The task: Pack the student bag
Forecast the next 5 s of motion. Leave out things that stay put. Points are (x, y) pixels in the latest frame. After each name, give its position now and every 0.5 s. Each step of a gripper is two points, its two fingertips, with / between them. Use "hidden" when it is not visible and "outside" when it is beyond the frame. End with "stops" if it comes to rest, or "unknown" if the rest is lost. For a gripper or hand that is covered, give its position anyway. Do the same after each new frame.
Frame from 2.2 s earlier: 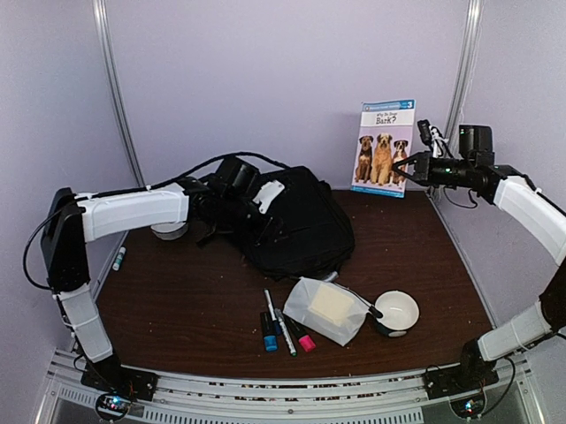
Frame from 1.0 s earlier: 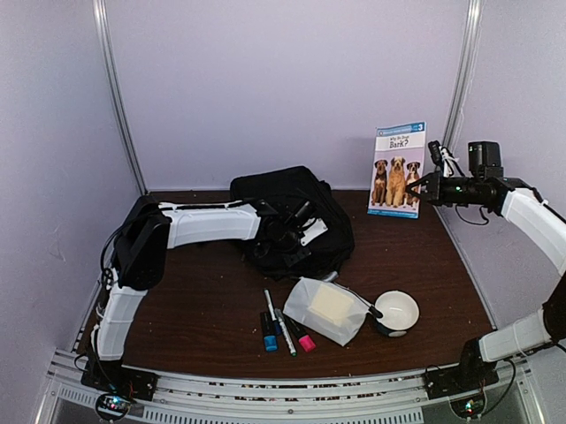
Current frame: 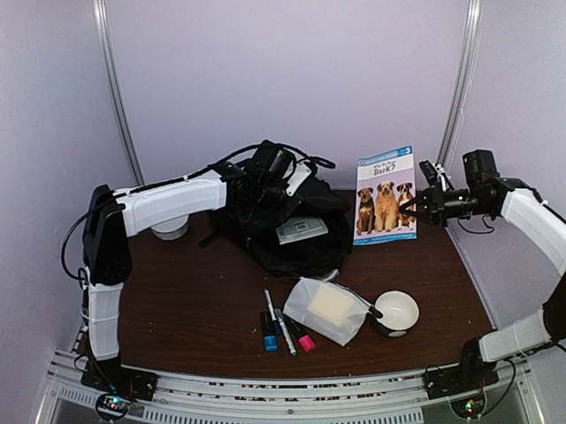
dog picture book: (386, 197) (367, 236) (353, 241) (335, 244) (313, 244) (303, 247) (294, 249) (290, 249) stops
robot's left gripper: (294, 203)/(294, 203) (297, 194)/(297, 194) (301, 188)/(301, 188) (306, 189)/(306, 189) (303, 186)/(303, 186) (302, 194)/(302, 194) (301, 193)/(301, 193) (300, 189)/(300, 189) (299, 196)/(299, 196) (295, 195)/(295, 195) (295, 191)/(295, 191)
robot's right gripper: (400, 210)/(400, 210) (379, 243)/(379, 244) (372, 254)/(372, 255) (352, 248)/(353, 249) (328, 245)/(328, 246) (321, 246)/(322, 247) (307, 246)/(307, 247) (314, 243)/(314, 244) (303, 246)/(303, 246) (305, 258)/(305, 259) (305, 252)/(306, 253)

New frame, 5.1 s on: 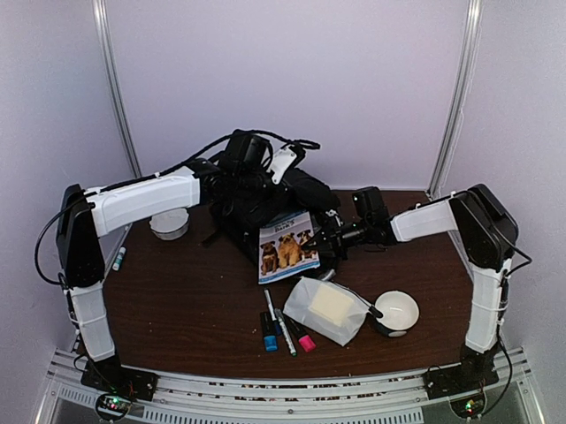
dog picture book: (288, 247) (301, 243) (303, 246) (304, 247) (303, 245) (295, 235) (291, 228) stops
robot's right gripper: (304, 248)/(304, 249) (314, 236)/(321, 250) (333, 230)/(346, 235) (349, 250)/(351, 237) (341, 269)/(338, 252) (330, 265)/(328, 249) (324, 253)/(324, 236) (315, 256)/(314, 240) (313, 236)/(315, 224) (326, 245)/(330, 228) (335, 270)/(342, 252)

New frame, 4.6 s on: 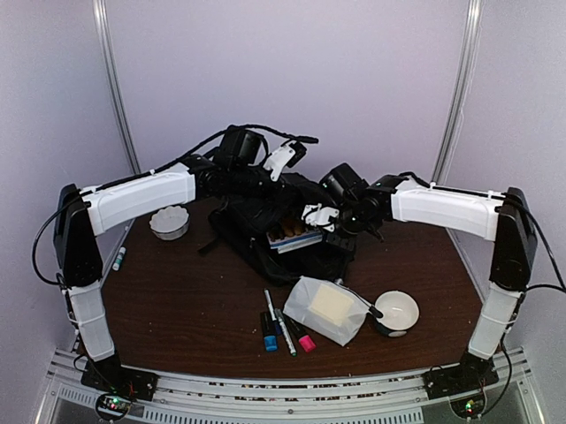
black backpack: (282, 224) (282, 225) (282, 225) (282, 226) (283, 228) (286, 232) (290, 237) (294, 241) (293, 242) (294, 243) (297, 238)
dog picture book: (290, 224) (293, 225) (294, 226) (294, 226) (295, 227) (299, 230) hidden hidden hidden (302, 243) hidden
translucent white zipper pouch: (326, 310) (326, 310) (326, 310) (330, 303) (333, 277) (323, 256) (308, 244) (299, 232) (300, 233) (311, 239) hidden
robot's left gripper: (299, 194)/(299, 194) (303, 198)/(303, 198) (305, 199)/(305, 199) (306, 199)/(306, 199) (306, 200)/(306, 200) (313, 199)/(313, 199) (319, 200)/(319, 200) (317, 201)/(317, 201) (317, 203)/(317, 203) (323, 209)/(323, 209) (327, 228)/(327, 228)
robot's right gripper: (329, 245)/(334, 228) (336, 282)/(342, 263) (329, 309)/(337, 291) (330, 308)/(333, 303) (335, 278)/(336, 277) (331, 248)/(331, 246) (316, 241)/(316, 240) (303, 226)/(303, 225) (313, 243)/(313, 224) (328, 261)/(330, 233) (354, 302)/(353, 272)

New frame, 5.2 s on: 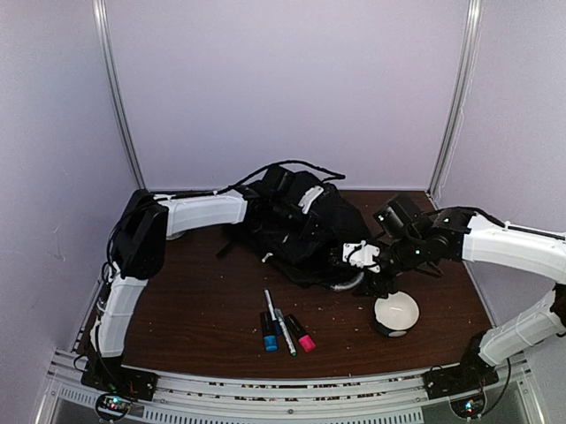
robot's left gripper: (329, 235)/(329, 235) (295, 212)/(306, 218) (249, 259)/(262, 267) (249, 258)/(259, 264) (259, 256)/(265, 261) (268, 259)/(268, 259) (263, 264)/(263, 264) (277, 283)/(277, 283) (307, 288)/(307, 288) (289, 265)/(295, 278) (269, 263)/(275, 278)
robot's right gripper: (354, 294)/(355, 269) (342, 269)/(348, 257) (354, 241)/(364, 232) (359, 251)/(373, 247) (357, 254)/(370, 251) (358, 253)/(370, 251) (344, 256)/(355, 252) (313, 267)/(322, 263) (317, 267)/(328, 264) (339, 256)/(350, 247) (326, 291)/(336, 283)

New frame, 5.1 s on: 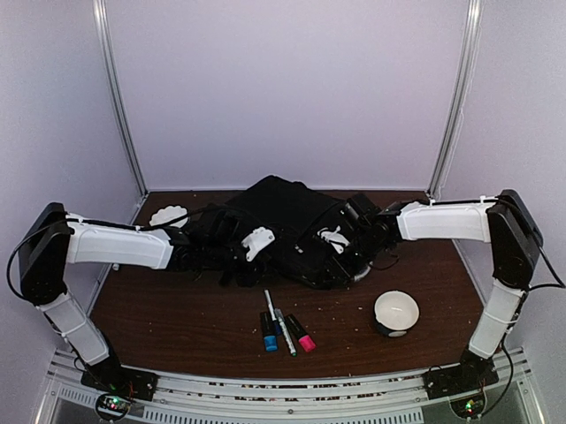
black backpack: (291, 231) (291, 231) (291, 231) (290, 230) (289, 225) (289, 222) (290, 220) (292, 220) (294, 219) stops
robot's left gripper: (270, 260)/(277, 275) (266, 270)/(273, 283) (263, 268)/(270, 280) (262, 268)/(269, 280) (260, 268)/(268, 281) (277, 247)/(284, 265) (292, 231)/(297, 249) (306, 232)/(308, 246) (309, 242)/(309, 242) (316, 241)/(316, 241) (317, 240)/(317, 240)
robot's right gripper: (322, 282)/(331, 274) (321, 284)/(330, 275) (316, 293)/(322, 287) (310, 296)/(317, 288) (304, 281)/(313, 271) (314, 252)/(325, 244) (319, 249)/(329, 245) (320, 245)/(330, 242) (331, 240)/(340, 237) (340, 250)/(347, 245) (331, 262)/(339, 255)

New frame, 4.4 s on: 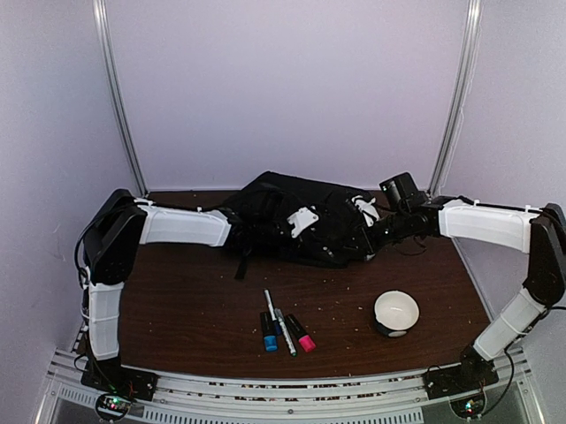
black backpack: (296, 219) (297, 219) (297, 219) (298, 219) (298, 219) (299, 220) (300, 221) (301, 221) (305, 222) (310, 226) (310, 226)
robot's left gripper: (316, 241)/(316, 241) (317, 240)/(317, 240) (318, 237)/(318, 237) (319, 234)/(319, 234) (319, 236)/(319, 236) (320, 237)/(320, 237) (320, 236)/(320, 236) (321, 234)/(321, 234) (330, 236)/(330, 236) stops
robot's right gripper: (340, 248)/(348, 243) (332, 262)/(340, 256) (326, 256)/(336, 250) (327, 245)/(332, 242) (331, 247)/(333, 246) (334, 251)/(335, 250) (325, 254)/(334, 250) (324, 246)/(334, 241) (342, 245)/(343, 245) (349, 263)/(355, 259) (336, 263)/(346, 258)

